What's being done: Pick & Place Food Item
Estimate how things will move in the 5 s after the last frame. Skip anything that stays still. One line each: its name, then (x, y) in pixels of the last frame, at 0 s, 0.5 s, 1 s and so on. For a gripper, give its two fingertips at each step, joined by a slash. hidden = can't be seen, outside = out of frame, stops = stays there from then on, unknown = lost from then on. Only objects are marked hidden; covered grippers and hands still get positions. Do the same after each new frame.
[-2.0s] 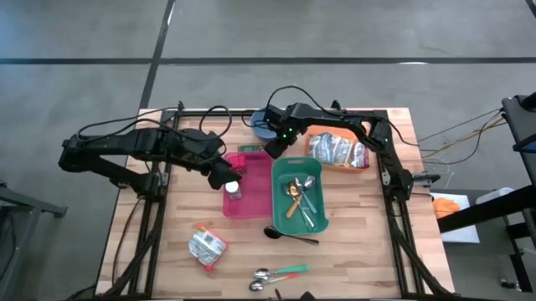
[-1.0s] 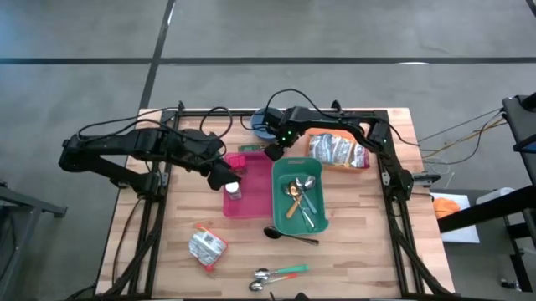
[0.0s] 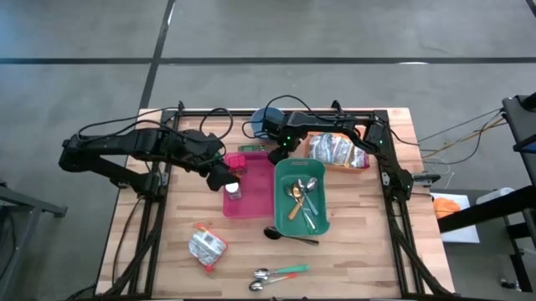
clear spice bottle: (271, 151) (272, 151) (272, 150) (266, 152) (261, 153) (260, 153) (260, 153) (256, 150) (249, 140) (247, 131) (248, 129)
robot's left gripper: (230, 168)/(239, 180) (229, 168)/(239, 180) (230, 163)/(243, 168) (245, 157)/(256, 159) (250, 156)/(261, 158) (258, 162)/(268, 164) (260, 164)/(265, 166) (259, 162)/(262, 164) (249, 142)/(249, 144) (249, 137)/(246, 139) (253, 133)/(249, 136)
robot's right gripper: (282, 157)/(287, 152) (280, 155)/(284, 149) (278, 155)/(281, 148) (266, 165)/(268, 156) (261, 169)/(263, 159) (260, 168)/(263, 158) (261, 170)/(263, 160) (260, 172)/(263, 158) (258, 151)/(261, 136) (255, 143)/(258, 128) (255, 141)/(258, 126)

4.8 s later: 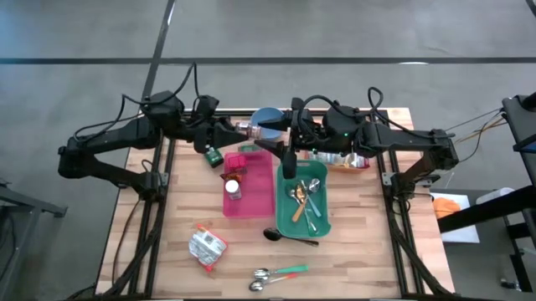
clear spice bottle: (247, 130) (249, 129) (251, 128) (252, 128) (252, 130) (255, 134) (256, 152) (257, 171) (260, 182) (259, 195) (254, 188)
robot's left gripper: (251, 135)/(247, 137) (255, 134)/(251, 136) (255, 134)/(251, 136) (255, 134)/(251, 136) (256, 133)/(248, 137) (235, 137)/(237, 140) (220, 136)/(225, 139) (213, 138)/(221, 141) (204, 139)/(214, 142) (204, 140)/(213, 147) (230, 165)/(229, 185)
robot's right gripper: (255, 141)/(258, 126) (255, 140)/(258, 125) (255, 138)/(258, 125) (255, 137)/(258, 126) (255, 138)/(258, 127) (257, 140)/(260, 130) (264, 150)/(268, 142) (258, 174)/(261, 167) (261, 184)/(265, 177) (260, 195)/(263, 187) (255, 190)/(256, 181)

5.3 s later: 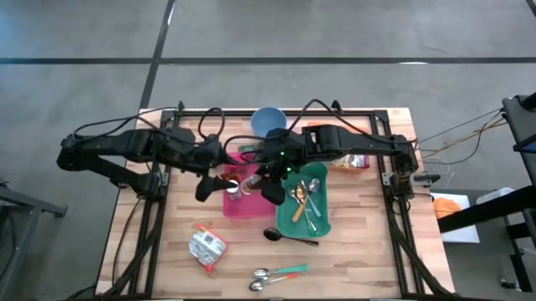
clear spice bottle: (250, 184) (246, 181) (245, 181) (244, 181) (243, 181) (242, 180) (237, 170) (234, 143) (237, 134) (237, 134) (241, 148)
robot's left gripper: (239, 165)/(237, 186) (245, 176)/(244, 194) (245, 179)/(243, 198) (245, 179)/(243, 198) (246, 179)/(244, 197) (245, 186)/(243, 195) (242, 174)/(240, 184) (242, 142)/(241, 152) (248, 137)/(246, 148) (248, 136)/(246, 147) (245, 141)/(243, 164)
robot's right gripper: (254, 187)/(255, 178) (250, 186)/(251, 177) (246, 187)/(247, 178) (246, 185)/(247, 176) (246, 186)/(247, 177) (245, 186)/(246, 177) (240, 178)/(242, 162) (229, 152)/(233, 135) (226, 143)/(230, 126) (226, 140)/(229, 129) (233, 156)/(234, 144)

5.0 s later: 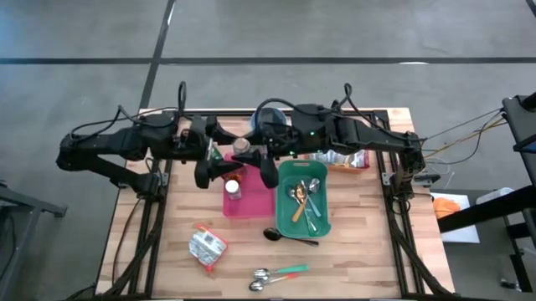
clear spice bottle: (241, 148) (251, 162) hidden hidden hidden hidden (254, 174) (256, 175) (258, 175) (260, 176) (262, 179)
robot's left gripper: (245, 141)/(243, 164) (233, 135)/(235, 145) (239, 152)/(247, 156) (248, 157)/(258, 161) (249, 155)/(259, 159) (251, 158)/(256, 160) (253, 160)/(254, 161) (246, 163)/(246, 163) stops
robot's right gripper: (233, 156)/(234, 144) (248, 168)/(249, 156) (247, 164)/(248, 152) (247, 164)/(248, 152) (248, 167)/(249, 155) (248, 167)/(250, 156) (247, 172)/(249, 152) (249, 172)/(253, 151) (249, 172)/(253, 151) (249, 172)/(253, 151) (263, 158)/(271, 139)

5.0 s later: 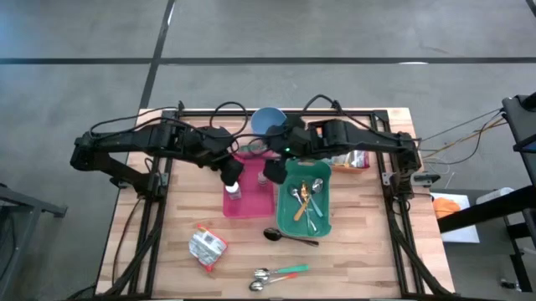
clear spice bottle: (262, 179) (262, 179) (262, 179) hidden hidden hidden hidden (262, 192) (262, 199) (263, 201) (263, 203)
robot's left gripper: (243, 165)/(243, 165) (240, 167)/(241, 169) (255, 169)/(257, 181) (263, 170)/(265, 186) (262, 172)/(264, 188) (262, 174)/(263, 185) (263, 177)/(264, 181) (261, 184)/(261, 184) (259, 191)/(259, 191) (257, 191)/(258, 199) (267, 187)/(260, 198)
robot's right gripper: (263, 158)/(271, 139) (294, 150)/(306, 134) (302, 152)/(308, 146) (306, 153)/(307, 152) (306, 156)/(307, 156) (306, 156)/(307, 156) (306, 158)/(306, 158) stops

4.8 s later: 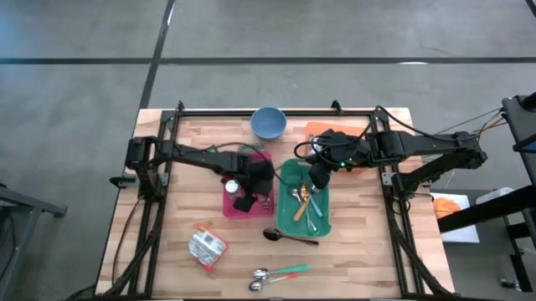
clear spice bottle: (265, 201) (260, 206) hidden hidden hidden hidden hidden hidden hidden hidden (258, 167)
robot's left gripper: (262, 190)/(256, 201) (270, 192)/(262, 203) (272, 201)/(262, 210) (268, 204)/(257, 212) (266, 203)/(256, 211) (262, 203)/(255, 209) (261, 202)/(253, 211) (260, 203)/(254, 210) (265, 200)/(259, 207) (268, 186)/(264, 195) (264, 160)/(263, 171)
robot's right gripper: (306, 161)/(306, 160) (306, 162)/(306, 161) (305, 162)/(305, 162) (305, 163)/(305, 163) (303, 164)/(303, 163) (302, 164)/(302, 163) (302, 167)/(302, 166) (302, 167)/(302, 167) (300, 167)/(301, 166) (298, 159)/(299, 159) (276, 156)/(277, 156)

